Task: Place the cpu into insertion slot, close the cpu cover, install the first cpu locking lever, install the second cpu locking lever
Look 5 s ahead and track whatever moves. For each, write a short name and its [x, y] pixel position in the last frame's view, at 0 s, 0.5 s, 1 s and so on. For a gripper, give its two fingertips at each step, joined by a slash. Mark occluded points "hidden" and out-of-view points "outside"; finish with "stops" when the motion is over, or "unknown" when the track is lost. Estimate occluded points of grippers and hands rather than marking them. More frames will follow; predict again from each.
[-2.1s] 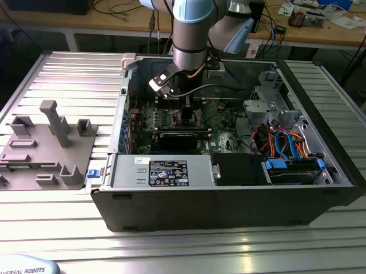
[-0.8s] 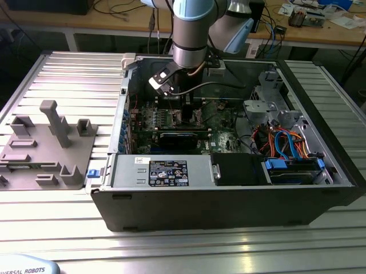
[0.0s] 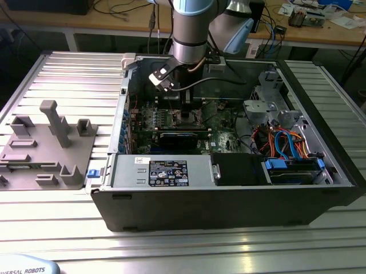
gripper: [185, 117]/[185, 110] [185, 116]/[185, 114] [186, 115]/[186, 115] [187, 112]/[187, 112] [188, 107]/[188, 107] [188, 104]/[188, 104] [188, 100]/[188, 100] [188, 100]/[188, 100] [189, 100]/[189, 100] [190, 100]/[190, 100] [192, 100]/[192, 100]

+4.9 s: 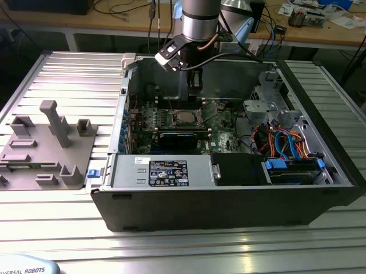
gripper: [192, 100]/[192, 100] [193, 100]/[193, 100] [194, 100]/[193, 100] [195, 100]/[195, 100] [196, 100]/[196, 100] [198, 100]/[198, 100] [199, 100]/[199, 100] [200, 100]/[200, 100] stops

